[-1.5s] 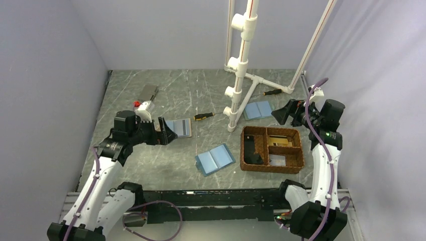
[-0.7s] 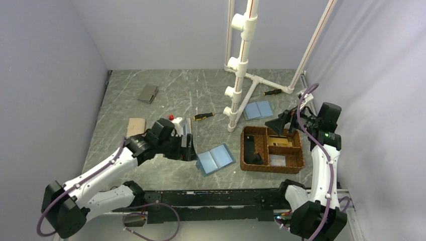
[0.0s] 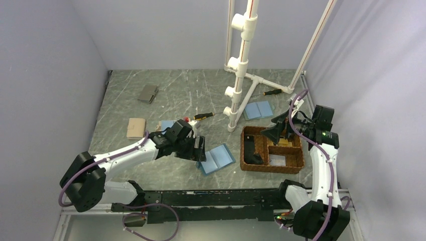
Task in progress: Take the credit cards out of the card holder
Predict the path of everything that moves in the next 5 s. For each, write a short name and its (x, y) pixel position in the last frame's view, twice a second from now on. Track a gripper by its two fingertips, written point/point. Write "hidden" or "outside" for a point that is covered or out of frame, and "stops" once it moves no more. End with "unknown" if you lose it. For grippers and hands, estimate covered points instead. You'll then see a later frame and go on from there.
blue open card holder: (215, 160) (215, 160) (215, 160) (208, 156) (187, 143) (176, 125) (176, 112) stops
beige open card holder with blue sleeves: (175, 128) (175, 128) (175, 128) (175, 126) (174, 119) (174, 104) (175, 92) stops
grey card holder: (148, 94) (148, 94) (148, 94) (148, 94) hidden hidden (146, 95) (143, 95) (142, 95) (141, 96) (141, 101)
robot's left gripper: (190, 157)/(205, 159) (189, 160)/(202, 161) (192, 164)/(202, 162) (195, 165)/(195, 165) (169, 131)/(169, 131) (166, 106)/(166, 106) (157, 92)/(169, 87) (139, 92)/(154, 93) (138, 90)/(152, 95) (143, 91)/(147, 92) (141, 92)/(141, 92)
robot's right gripper: (261, 131)/(271, 120) (256, 146)/(261, 130) (251, 157)/(253, 138) (250, 158)/(252, 138) stops

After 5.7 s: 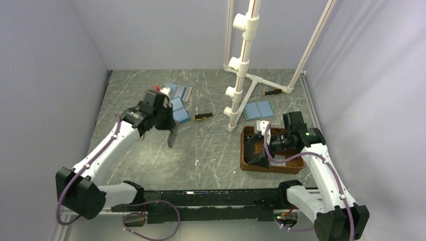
grey card holder: (172, 136) (192, 166) (195, 166) (198, 165) hidden hidden hidden hidden hidden hidden (201, 162)
robot's left gripper: (174, 125)/(174, 125) (193, 155)/(195, 155) (192, 152)/(208, 155) (183, 166)/(200, 167) (183, 161)/(200, 166) (190, 170)/(209, 179) (189, 173)/(207, 181) (196, 166)/(210, 173) (197, 167)/(201, 170) (200, 168)/(200, 168) (200, 161)/(200, 161)
robot's right gripper: (248, 163)/(248, 142) (247, 162)/(246, 142) (246, 164)/(244, 143) (232, 175)/(223, 157) (237, 162)/(232, 143) (241, 159)/(237, 139) (241, 158)/(238, 139) (241, 159)/(238, 140) (241, 161)/(237, 142) (241, 161)/(237, 143) (236, 167)/(230, 148)

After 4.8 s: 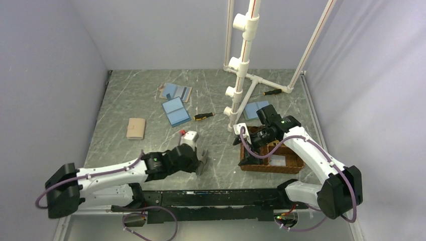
robot's left gripper: (200, 163)/(200, 163) (189, 161)/(195, 161) (183, 158)/(196, 158) (182, 155)/(196, 153) (183, 158)/(194, 156) (185, 160)/(193, 158) (192, 158)/(199, 156) (194, 159)/(201, 159) stops
robot's right gripper: (238, 165)/(233, 146) (235, 167)/(229, 148) (232, 169)/(226, 151) (218, 158)/(218, 150) (209, 154)/(209, 153) (207, 150)/(207, 150) (206, 153)/(206, 153) stops

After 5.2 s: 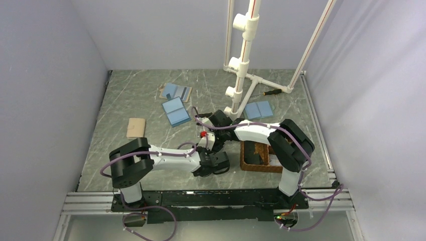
robot's left gripper: (194, 157)/(195, 157) (183, 161)/(183, 161) (185, 161)/(185, 161) (194, 160)/(194, 160) (191, 157)/(191, 157) (186, 159)/(197, 160) (189, 159)/(198, 161) (188, 160)/(196, 162) (193, 160)/(193, 160) (186, 159)/(186, 159) (183, 155)/(183, 155)
robot's right gripper: (206, 155)/(206, 155) (207, 155)/(207, 155) (203, 159)/(203, 159) (201, 160)/(201, 160) (201, 162)/(201, 162) (201, 162)/(201, 162) (201, 162)/(201, 162) (201, 162)/(201, 162) (201, 162)/(201, 162) (201, 162)/(201, 162) (202, 166)/(202, 164)

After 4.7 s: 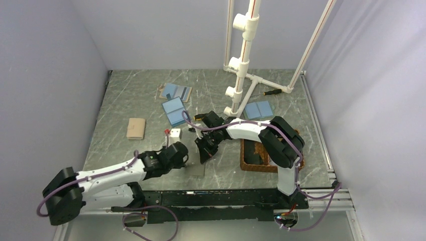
grey card holder: (196, 164) (194, 163) (201, 163) (205, 165) (202, 165) (198, 164) stops
robot's left gripper: (182, 158)/(182, 158) (186, 153)/(186, 153) (201, 151)/(201, 151) (198, 149)/(198, 149) (176, 161)/(176, 161) (171, 166)/(172, 165) (164, 161)/(171, 158) (167, 157)/(176, 155) (180, 159)/(187, 159) (195, 160)/(201, 163) (190, 159)/(199, 161)
robot's right gripper: (201, 162)/(201, 162) (203, 165)/(203, 162) (209, 160)/(208, 157) (211, 161)/(209, 158) (212, 162)/(211, 159) (204, 164)/(204, 163) (194, 167)/(194, 167) (187, 166)/(187, 166) (195, 159)/(195, 158) (205, 161)/(205, 161) (211, 159)/(211, 159)

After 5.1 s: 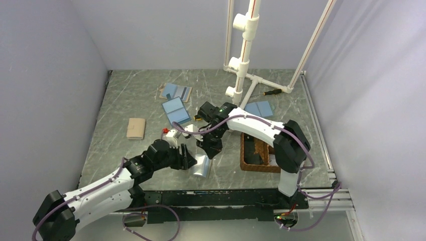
robot's left gripper: (187, 159)/(196, 161) (184, 161)/(194, 162) (183, 162)/(195, 162) (189, 162)/(204, 164) (188, 163)/(204, 164) (189, 164)/(204, 165) (195, 164)/(199, 164) (192, 165)/(194, 165) (192, 166)/(193, 166) (194, 166)/(195, 166) (193, 166)/(197, 165)
robot's right gripper: (210, 159)/(210, 158) (211, 155)/(210, 155) (214, 157)/(213, 154) (213, 155)/(212, 153) (213, 156)/(212, 153) (213, 156)/(212, 154) (213, 156)/(212, 154) (214, 164)/(213, 162) (212, 176)/(210, 173) (210, 170)/(207, 167) (208, 171)/(205, 167)

